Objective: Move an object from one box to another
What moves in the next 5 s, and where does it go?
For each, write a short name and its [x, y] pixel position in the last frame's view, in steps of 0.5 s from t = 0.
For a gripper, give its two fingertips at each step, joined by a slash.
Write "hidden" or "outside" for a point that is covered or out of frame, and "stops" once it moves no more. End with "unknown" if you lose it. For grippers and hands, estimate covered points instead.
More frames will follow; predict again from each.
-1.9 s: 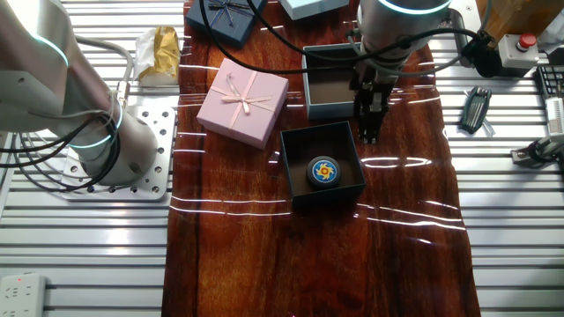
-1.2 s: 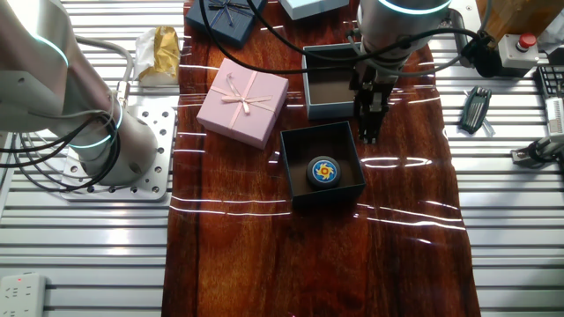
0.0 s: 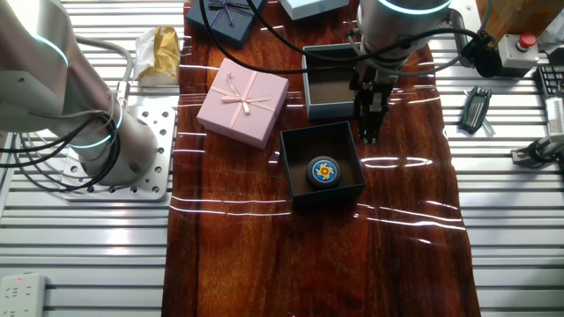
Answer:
gripper: [359, 93]/[363, 138] [359, 93]/[363, 138] [361, 94]/[362, 137] [360, 110]/[359, 131] [359, 121]/[359, 121] [359, 121]/[359, 121] [344, 130]/[344, 130] [339, 140]/[339, 140] [336, 149]/[336, 149] [328, 156]/[328, 156] [326, 161]/[326, 161]

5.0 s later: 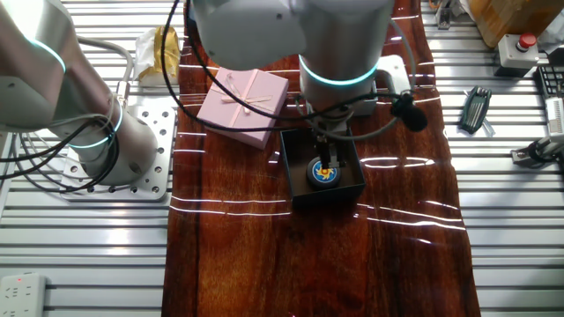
gripper: [326, 161]/[326, 161] [325, 161]/[325, 161] [324, 160]/[324, 160] [324, 161]/[324, 161] [326, 166]/[326, 166] [324, 166]/[324, 166] [322, 160]/[326, 175] [321, 154]/[328, 183] stops

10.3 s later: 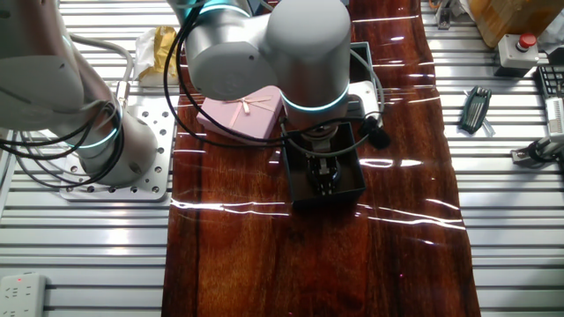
round black puck with blue and yellow emblem: [323, 174] [323, 174] [324, 174] [324, 172] [324, 169] [325, 160] [327, 144] [331, 128] [343, 111] [354, 94] [357, 87]
gripper: [321, 157]/[326, 189] [322, 160]/[326, 189] [323, 159]/[326, 188] [321, 156]/[324, 185] [323, 153]/[326, 183] [320, 143]/[322, 174] [326, 127]/[329, 158] [327, 114]/[330, 144] [335, 99]/[338, 128] [353, 79]/[356, 108] [357, 70]/[359, 99]

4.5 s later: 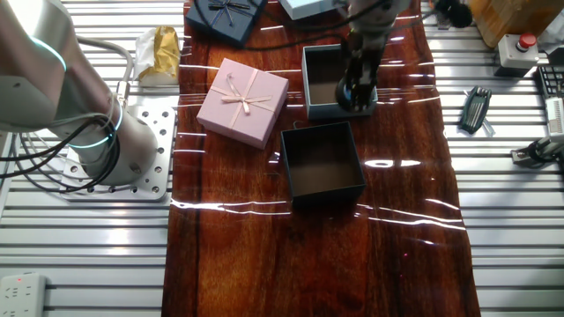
round black puck with blue and yellow emblem: [354, 94] [357, 87] [358, 84] [359, 84] [359, 84] [359, 83] [359, 80] [358, 69] [350, 62] stops
gripper: [354, 78]/[356, 106] [358, 70]/[359, 99] [358, 69]/[360, 98] [357, 69]/[360, 98] [356, 69]/[361, 98] [353, 70]/[364, 98] [355, 67]/[364, 95] [352, 53]/[358, 82] [346, 50]/[350, 77] [345, 48]/[349, 76] [342, 51]/[345, 78]

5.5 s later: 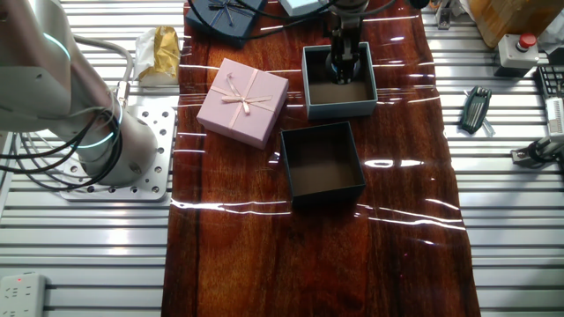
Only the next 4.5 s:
round black puck with blue and yellow emblem: [343, 67] [343, 70] [342, 72] [341, 75] [341, 78] [340, 80] stops
gripper: [339, 56]/[342, 83] [340, 60]/[342, 86] [340, 61]/[342, 88] [339, 64]/[342, 89] [337, 66]/[340, 92] [338, 69]/[341, 94] stops

